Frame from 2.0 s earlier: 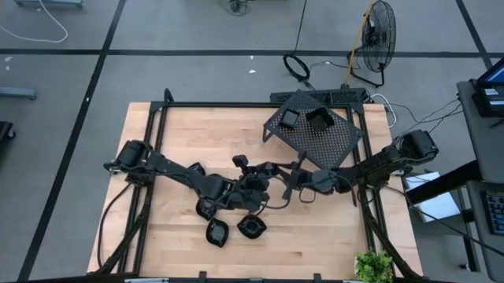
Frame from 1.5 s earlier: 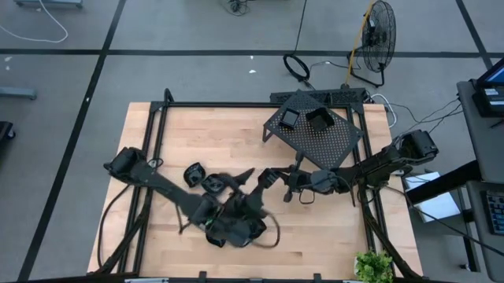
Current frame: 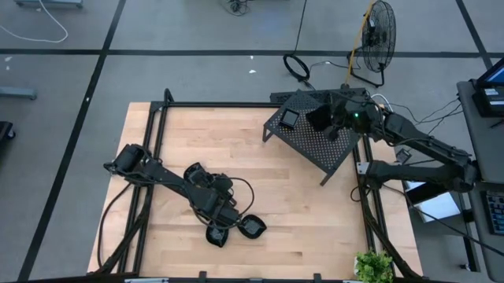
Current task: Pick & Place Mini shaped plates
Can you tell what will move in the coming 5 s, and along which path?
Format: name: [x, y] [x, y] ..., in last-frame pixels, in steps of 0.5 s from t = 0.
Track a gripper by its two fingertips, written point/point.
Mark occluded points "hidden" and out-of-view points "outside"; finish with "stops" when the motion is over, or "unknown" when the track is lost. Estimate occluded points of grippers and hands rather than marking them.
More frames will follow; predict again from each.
black leaf-shaped mini plate: [194, 175] [194, 175] [194, 175] [194, 175] [195, 175] [207, 175] [235, 170] [259, 166] [260, 169] stops
black leaf-shaped mini plate: [215, 184] [215, 184] [215, 184] [215, 184] [215, 184] [220, 188] [228, 192] stops
robot's left gripper: [212, 175]/[223, 185] [211, 176]/[222, 186] [197, 174]/[209, 184] [179, 177]/[192, 180] [183, 177]/[192, 178] [192, 172]/[192, 172] [234, 170]/[234, 170] [252, 161]/[253, 161] [252, 161]/[252, 161] [253, 162]/[253, 162] [256, 165]/[256, 166]
robot's right gripper: [328, 109]/[328, 109] [324, 112]/[330, 106] [313, 132]/[316, 124] [310, 136]/[313, 128] [310, 137]/[312, 129] [307, 141]/[309, 133] [293, 174]/[292, 165] [276, 169]/[278, 158] [267, 174]/[270, 160] [267, 175]/[269, 162] [268, 168]/[269, 165]

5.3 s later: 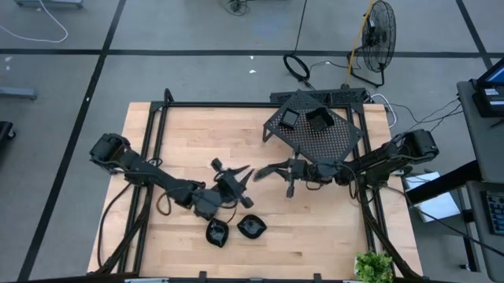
black leaf-shaped mini plate: [265, 172] [290, 156] [317, 148] [322, 145] [321, 147] stops
black leaf-shaped mini plate: [228, 192] [228, 192] [228, 192] [228, 192] [228, 192] [228, 192] [228, 192] [229, 192] [232, 198] [234, 203] [240, 194]
robot's left gripper: [252, 165]/[254, 169] [231, 165]/[243, 176] [237, 168]/[245, 177] [243, 171]/[248, 179] [242, 171]/[248, 179] [241, 172]/[247, 180] [223, 175]/[230, 181] [220, 183]/[226, 189] [224, 185]/[229, 191] [229, 194]/[233, 201] [234, 194]/[234, 194]
robot's right gripper: [268, 167]/[268, 167] [300, 148]/[300, 148] [322, 143]/[323, 143] [330, 140]/[331, 140] [328, 144]/[332, 139] [330, 139]/[334, 131] [324, 184]/[320, 173] [320, 186]/[317, 175] stops

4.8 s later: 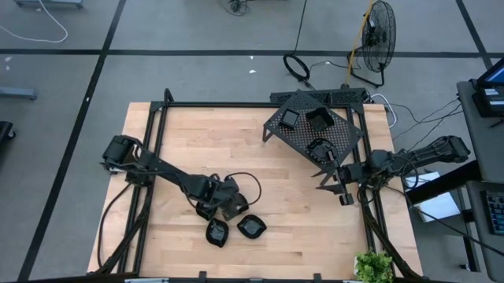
black leaf-shaped mini plate: [235, 204] [248, 181] [253, 177] [254, 177] [254, 177] [262, 178] [292, 164] [313, 152] [319, 149] stops
robot's left gripper: [231, 197]/[232, 198] [242, 173]/[242, 173] [248, 168]/[248, 169] [248, 169]/[248, 169] [248, 169]/[249, 170] [249, 170]/[252, 175] [246, 181]/[252, 196] [244, 182]/[250, 195] [244, 182]/[249, 195] [229, 188]/[235, 200] [197, 197]/[206, 204]
robot's right gripper: [319, 186]/[316, 176] [302, 189]/[300, 179] [270, 182]/[271, 169] [259, 178]/[261, 167] [259, 177]/[259, 172] [262, 174]/[262, 174] [300, 154]/[300, 154] [326, 139]/[326, 139] [329, 138]/[330, 137] [319, 150]/[321, 142] [309, 162]/[310, 154]

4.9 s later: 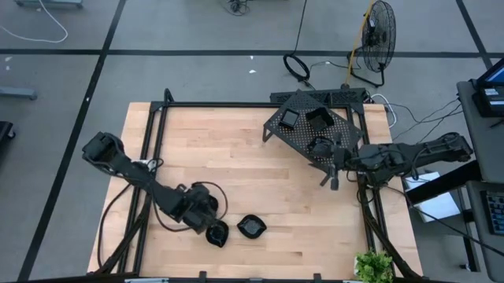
black leaf-shaped mini plate: [207, 206] [207, 206] [216, 204] [247, 190] [261, 185] [266, 189] [271, 188] [273, 189] [293, 165] [314, 143] [317, 145]
robot's left gripper: [201, 198]/[210, 206] [193, 202]/[203, 206] [203, 202]/[203, 203] [247, 182]/[247, 182] [261, 172]/[261, 172] [266, 179]/[266, 179] [271, 179]/[271, 181] [268, 182]/[269, 185] [219, 175]/[222, 178] [194, 176]/[204, 181] [197, 177]/[205, 182]
robot's right gripper: [310, 162]/[310, 155] [309, 163]/[310, 155] [307, 162]/[307, 155] [283, 182]/[282, 175] [272, 189]/[272, 181] [272, 189]/[272, 182] [272, 183]/[272, 179] [273, 181]/[273, 181] [294, 155]/[294, 155] [326, 136]/[326, 136] [326, 139]/[327, 138]

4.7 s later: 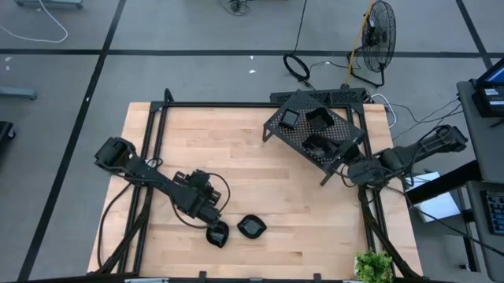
black leaf-shaped mini plate: [217, 233] [217, 233] [217, 233] [217, 233] [219, 236] [220, 237] [219, 236] [219, 220] [227, 196] [238, 174] [243, 162]
robot's left gripper: [196, 177]/[206, 182] [197, 177]/[205, 182] [196, 179]/[204, 184] [204, 206]/[210, 213] [207, 217]/[213, 224] [209, 217]/[215, 225] [211, 224]/[217, 231] [217, 225]/[218, 226] [234, 188]/[234, 188] [247, 159]/[247, 159] [234, 157]/[234, 157]
robot's right gripper: [326, 138]/[326, 138] [325, 139]/[327, 137] [319, 141]/[325, 134] [313, 152]/[317, 145] [311, 154]/[314, 147] [311, 154]/[314, 147] [311, 154]/[314, 147] [310, 155]/[314, 147] [282, 185]/[283, 177] [266, 182]/[267, 174] [265, 178]/[267, 170]

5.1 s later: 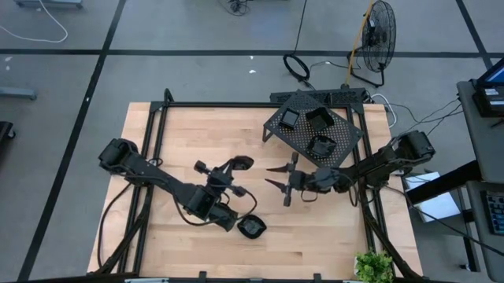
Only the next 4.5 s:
black leaf-shaped mini plate: [242, 163] [253, 171] [256, 171] [261, 176] [282, 171] [316, 148] [319, 145] stops
robot's left gripper: [234, 158]/[234, 158] [247, 164]/[247, 164] [249, 164]/[250, 165] [262, 180]/[264, 184] [250, 187]/[256, 201] [241, 186]/[248, 197] [244, 186]/[249, 195] [244, 187]/[249, 197] [238, 204]/[242, 214] [244, 219]/[247, 227]
robot's right gripper: [265, 178]/[267, 170] [264, 177]/[265, 169] [264, 170]/[265, 166] [264, 171]/[264, 170] [284, 162]/[284, 162] [319, 140]/[319, 140] [327, 133]/[327, 133] [320, 134]/[322, 127] [298, 151]/[298, 144] [295, 156]/[294, 149]

